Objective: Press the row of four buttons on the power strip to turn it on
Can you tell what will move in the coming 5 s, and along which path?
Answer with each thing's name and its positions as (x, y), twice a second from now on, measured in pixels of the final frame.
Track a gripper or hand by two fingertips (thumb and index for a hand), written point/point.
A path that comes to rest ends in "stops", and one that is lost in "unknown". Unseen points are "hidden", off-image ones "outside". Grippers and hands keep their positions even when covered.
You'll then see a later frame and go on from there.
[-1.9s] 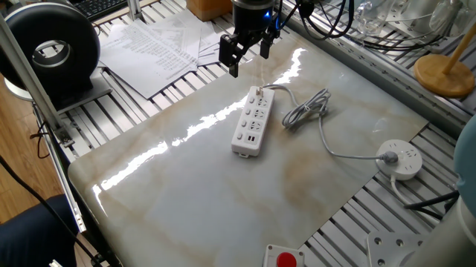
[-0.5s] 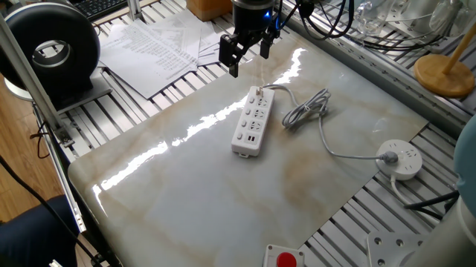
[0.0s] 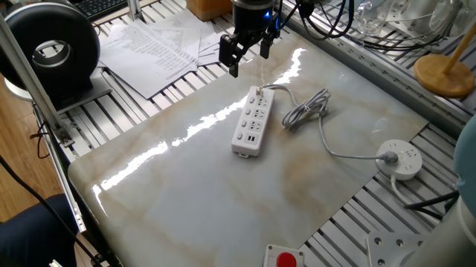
white rectangular power strip: (254, 121) (254, 121) (254, 121) (254, 121) (254, 121) (254, 121) (254, 121) (254, 121) (254, 121) (240, 110) (232, 103)
human hand on the right: outside outside outside outside outside outside (96, 219)/(111, 212) (144, 191)/(167, 188) (193, 162)/(223, 163) (209, 136)/(235, 133) (196, 134)/(215, 121)
gripper: (233, 75)/(262, 59) (233, 75)/(262, 59) (245, 59)/(245, 58) (249, 56)/(249, 55) (250, 62)/(250, 62) (253, 57)/(253, 57) (263, 58)/(263, 58) (268, 60)/(268, 59) (253, 70)/(253, 70) (252, 85)/(252, 85) (251, 89)/(251, 89)

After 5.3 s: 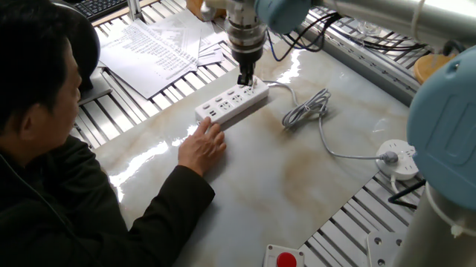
human hand on the right: (191, 136)/(208, 117) (187, 136)/(203, 116) (186, 136)/(202, 116) (188, 136)/(203, 116) (179, 123)/(189, 106) (175, 118)/(186, 103) (178, 119)/(193, 107) (183, 120)/(198, 110) stops
gripper: (248, 85)/(248, 85) (242, 83)/(242, 82) (240, 86)/(240, 85) (238, 84)/(238, 84) (239, 81)/(239, 81) (240, 81)/(240, 81) (239, 85)/(239, 84) (244, 85)/(244, 85) (246, 86)/(246, 86) stops

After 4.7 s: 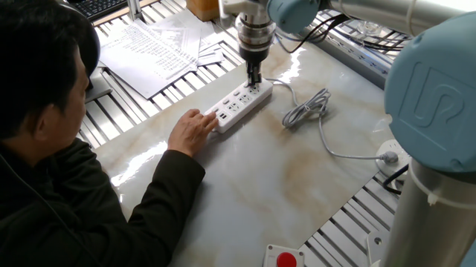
white rectangular power strip: (239, 104) (239, 104) (239, 104) (239, 104) (239, 104) (241, 104) (247, 99) stops
small metal fitting: hidden hidden hidden (257, 80) (258, 80) (263, 81) (268, 77) stops
human hand on the right: (183, 120)/(199, 111) (183, 120)/(199, 111) (183, 120)/(199, 111) (183, 120)/(199, 111) (183, 120)/(199, 111) (184, 121)/(200, 111) (191, 124)/(209, 111) (192, 125)/(209, 112) (193, 125)/(213, 112) stops
gripper: (250, 85)/(250, 85) (248, 85)/(248, 84) (242, 83)/(242, 83) (243, 84)/(243, 84) (244, 87)/(244, 86) (246, 84)/(246, 84) (241, 86)/(241, 85) (239, 87)/(239, 86) (243, 86)/(243, 86) (243, 89)/(243, 88) (247, 86)/(247, 86)

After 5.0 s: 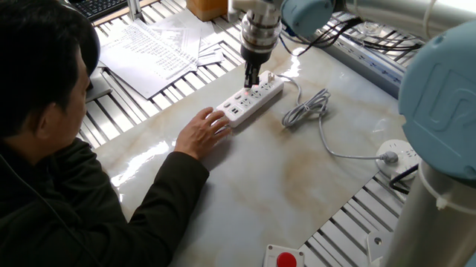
human hand on the right: (193, 123)/(212, 108) (196, 119)/(217, 108) (199, 118)/(219, 107) (200, 118)/(220, 106) (202, 118)/(220, 105) (198, 117)/(218, 108) (190, 123)/(211, 113) (174, 140)/(188, 137) (173, 146)/(185, 144) stops
gripper: (246, 87)/(246, 87) (241, 87)/(241, 86) (236, 90)/(236, 90) (237, 93)/(237, 93) (239, 96)/(239, 96) (240, 94)/(240, 94) (234, 98)/(234, 98) (230, 102)/(230, 101) (222, 106)/(222, 106) (217, 108)/(217, 107) (218, 108)/(218, 108)

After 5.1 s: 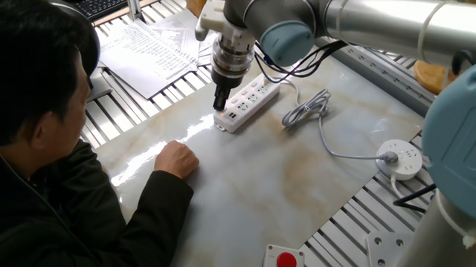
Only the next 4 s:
white rectangular power strip: (246, 103) (246, 103) (263, 110) stops
small metal fitting: (267, 80) (267, 80) hidden (228, 64) stops
gripper: (219, 108)/(219, 108) (221, 110)/(221, 110) (226, 107)/(226, 106) (232, 105)/(232, 105) (239, 114)/(239, 114) (245, 120)/(245, 119) (245, 123)/(245, 123) (251, 120)/(251, 120) (260, 99)/(260, 99)

